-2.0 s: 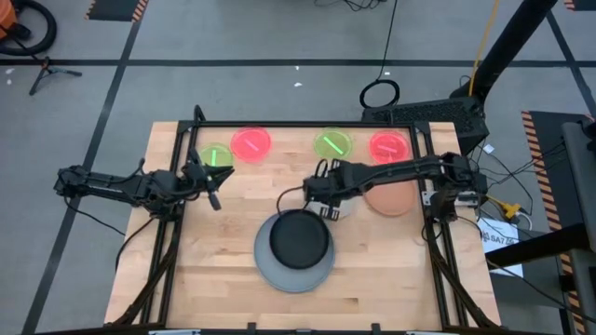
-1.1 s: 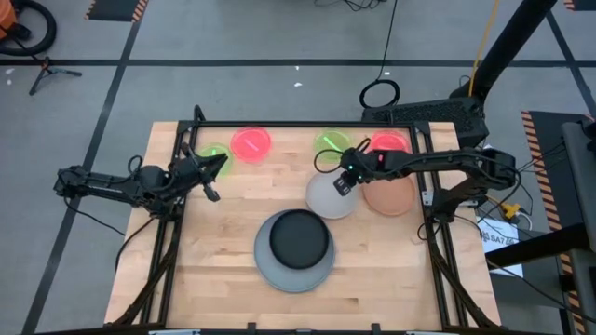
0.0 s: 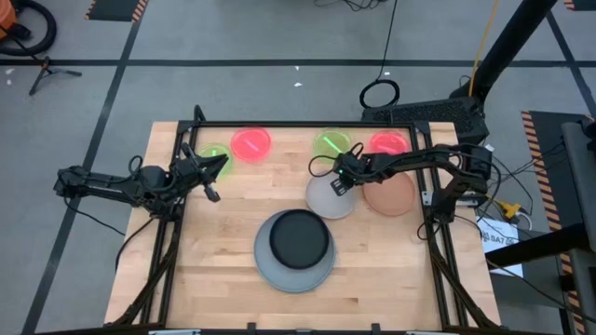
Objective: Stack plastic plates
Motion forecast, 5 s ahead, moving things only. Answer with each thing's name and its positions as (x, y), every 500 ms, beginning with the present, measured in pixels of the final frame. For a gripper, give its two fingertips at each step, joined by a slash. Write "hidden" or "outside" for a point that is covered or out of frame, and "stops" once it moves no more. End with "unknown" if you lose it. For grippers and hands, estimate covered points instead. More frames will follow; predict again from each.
light gray plate: (332, 195) (326, 190) (323, 184) (311, 202) (303, 227) (300, 239) stops
robot's right gripper: (343, 178)/(348, 174) (344, 176)/(344, 175) (343, 164)/(343, 164) (327, 179)/(327, 179) (321, 206)/(321, 206) (312, 205)/(315, 201) (316, 202)/(319, 198) (337, 195)/(342, 193) (365, 201)/(371, 200) stops

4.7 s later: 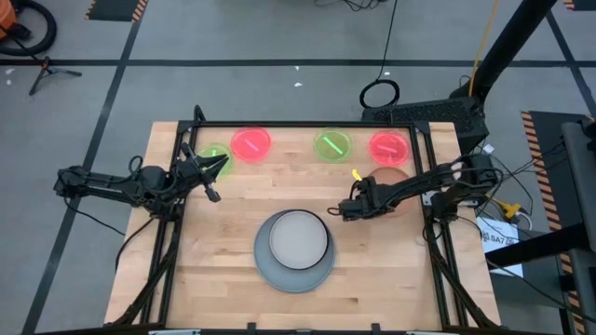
terracotta plate: (389, 192) (390, 195) (375, 195) (306, 198) (296, 218) (297, 224) (297, 230) (298, 235) (298, 239) stops
robot's right gripper: (364, 198)/(369, 197) (364, 199)/(366, 199) (354, 197)/(355, 197) (296, 219)/(296, 219) (291, 241)/(291, 240) (291, 247)/(293, 241) (299, 236)/(302, 232) (299, 247)/(300, 244) (300, 233)/(301, 230) (306, 190)/(308, 187) (325, 160)/(328, 157)

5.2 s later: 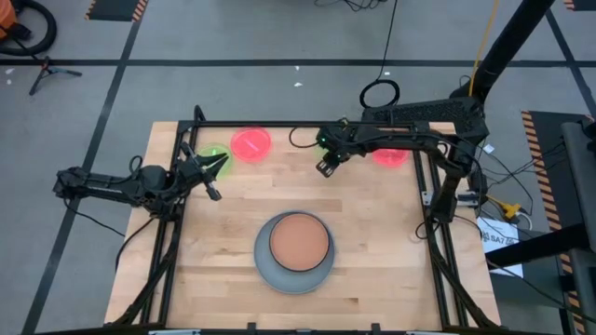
translucent green plate: (332, 144) (332, 144) (332, 144) (332, 144) (331, 143) (321, 156) (299, 210) (297, 233) (299, 232) (300, 237) (300, 238)
robot's right gripper: (326, 160)/(330, 156) (330, 164)/(331, 157) (332, 165)/(333, 158) (332, 161)/(332, 160) (331, 163)/(331, 163) (318, 177)/(318, 177) (300, 231)/(300, 231) (304, 259)/(304, 258) (305, 262)/(305, 258) (314, 254)/(314, 251) (313, 247)/(312, 244)

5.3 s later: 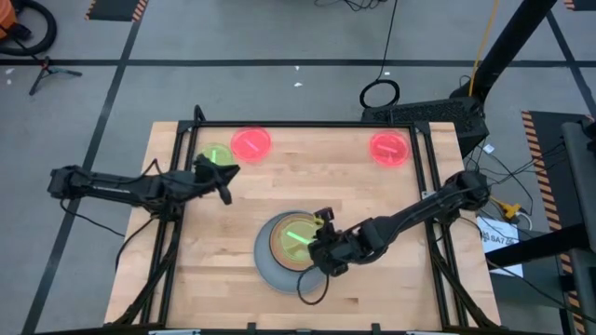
robot's left gripper: (239, 166)/(240, 168) (243, 167)/(244, 169) (253, 159)/(255, 160) (250, 158)/(251, 160) (256, 154)/(257, 157) (253, 154)/(254, 161) (256, 156)/(257, 164) (256, 159)/(257, 165) (257, 163)/(258, 165) (255, 170)/(255, 172) (261, 177)/(261, 179)
robot's right gripper: (313, 241)/(313, 237) (326, 213)/(326, 210) (342, 210)/(342, 207) (349, 186)/(350, 183) stops

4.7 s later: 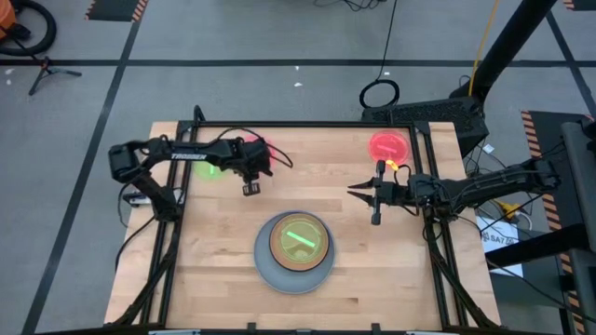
translucent pink plate: (255, 153) (255, 152) (255, 152) (255, 152) (255, 152) (260, 156) (273, 164) (294, 205) (301, 225) (301, 237) (300, 236)
robot's left gripper: (257, 173)/(258, 175) (260, 175)/(261, 178) (260, 164)/(261, 171) (259, 164)/(261, 171) (261, 167)/(261, 168) (260, 173)/(260, 173) (269, 182)/(269, 182) (285, 224)/(285, 224) (289, 246)/(289, 246) stops

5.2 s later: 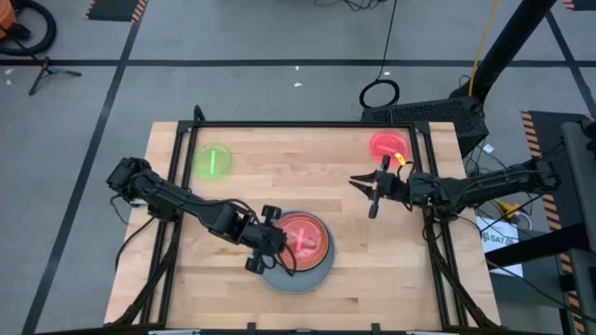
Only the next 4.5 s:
robot's left gripper: (281, 240)/(280, 245) (267, 227)/(266, 231) (258, 214)/(256, 218) (249, 176)/(249, 181) (242, 166)/(243, 170) stops
robot's right gripper: (350, 180)/(350, 177) (349, 181)/(350, 178) (352, 181)/(353, 178) (350, 174)/(352, 172) (340, 168)/(341, 166) (366, 153)/(369, 152) (373, 156)/(376, 155) (369, 154)/(373, 153) stops

